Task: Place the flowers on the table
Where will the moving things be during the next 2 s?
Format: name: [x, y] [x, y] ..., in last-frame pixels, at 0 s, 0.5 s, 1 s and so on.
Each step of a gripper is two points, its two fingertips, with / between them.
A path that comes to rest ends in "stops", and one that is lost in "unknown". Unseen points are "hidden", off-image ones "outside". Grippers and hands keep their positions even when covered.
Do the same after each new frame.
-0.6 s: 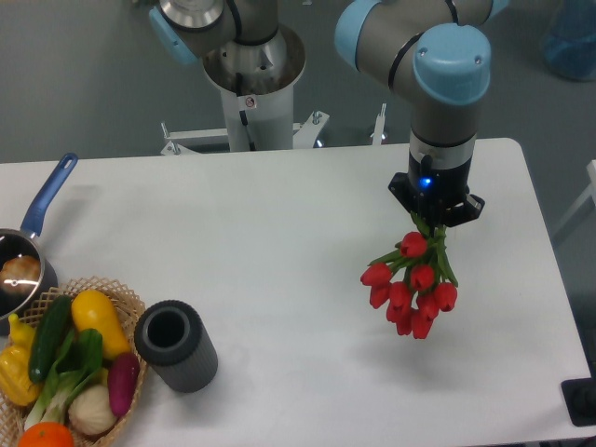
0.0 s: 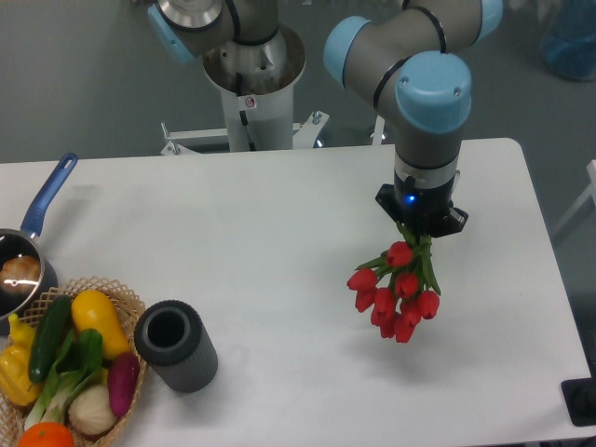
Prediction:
red tulip bouquet: [397, 287] [380, 307] [386, 329] [408, 333] [408, 333]
gripper: [417, 239]/[417, 239] [394, 257]/[389, 255] [396, 272]/[377, 264] [433, 282]/[380, 266] [475, 270]/[419, 259]

